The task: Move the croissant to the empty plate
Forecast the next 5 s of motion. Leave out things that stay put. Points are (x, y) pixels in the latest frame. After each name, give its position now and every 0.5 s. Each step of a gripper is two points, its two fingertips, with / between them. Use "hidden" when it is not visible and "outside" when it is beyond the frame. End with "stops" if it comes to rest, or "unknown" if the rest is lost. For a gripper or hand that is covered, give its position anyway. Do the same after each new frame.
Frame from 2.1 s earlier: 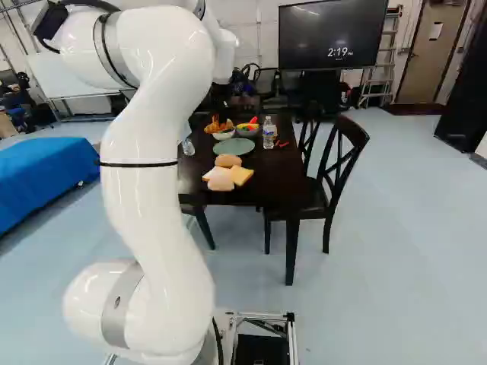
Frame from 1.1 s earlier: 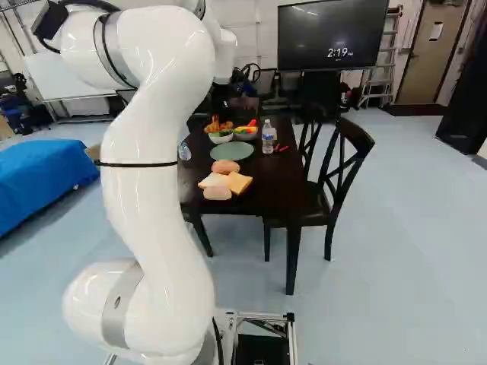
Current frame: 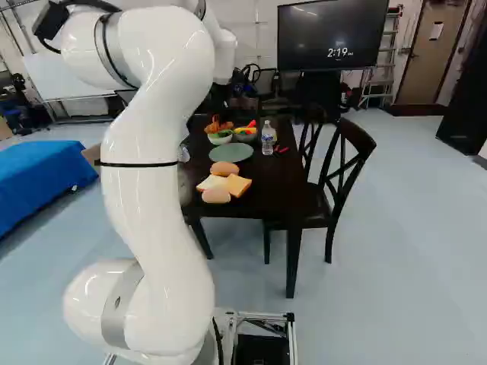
golden brown croissant: (218, 127) (221, 133) (224, 139) (228, 145) (229, 148) (230, 152) stops
black two-finger gripper: (216, 125)/(223, 128) (219, 132)/(225, 135) (222, 137)/(229, 140) (225, 143)/(232, 145) (224, 140)/(234, 146) (222, 137)/(236, 147) (220, 133)/(237, 147) (219, 125)/(236, 139) (218, 117)/(236, 132) (216, 109)/(234, 125) (216, 108)/(233, 125)

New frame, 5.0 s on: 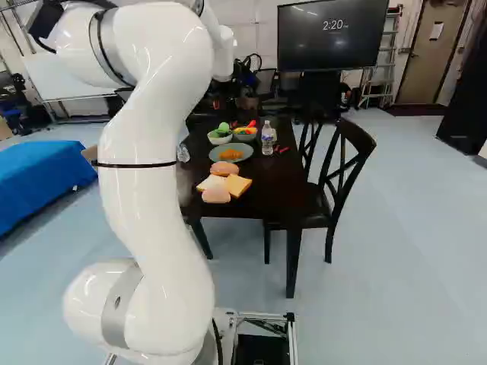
golden brown croissant: (231, 154) (231, 154) (231, 154) (231, 154) (231, 154) (231, 154) (231, 154) (231, 154) (231, 154) (234, 150) (237, 146)
black two-finger gripper: (216, 108)/(233, 125) (215, 109)/(232, 127) (213, 111)/(231, 129) (212, 113)/(230, 132) (209, 116)/(228, 135) (207, 118)/(227, 137) (205, 120)/(225, 140) stops

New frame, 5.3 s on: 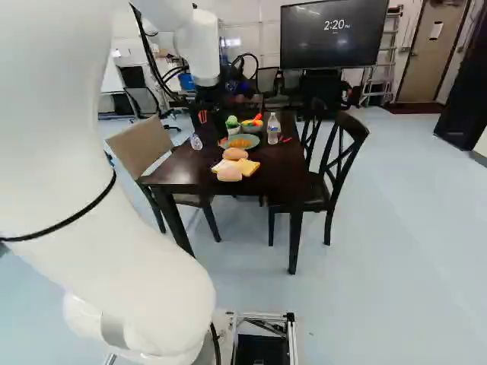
golden brown croissant: (239, 143) (241, 139) (243, 135) (246, 132) stops
black two-finger gripper: (203, 122)/(223, 141) (203, 122)/(223, 142) (203, 122)/(222, 142) (203, 122)/(222, 142) (203, 122)/(222, 143) (204, 123)/(224, 144) (207, 128)/(228, 148) (210, 133)/(233, 153) (214, 135)/(239, 149) (218, 136)/(245, 141) (221, 141)/(250, 140)

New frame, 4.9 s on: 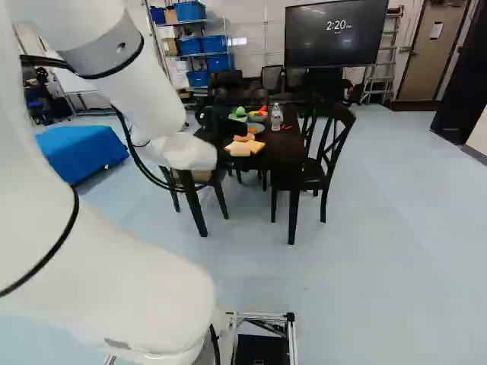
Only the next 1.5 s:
black two-finger gripper: (221, 137)/(250, 135) (218, 157)/(247, 158) (215, 173)/(244, 176) (213, 177)/(243, 178)

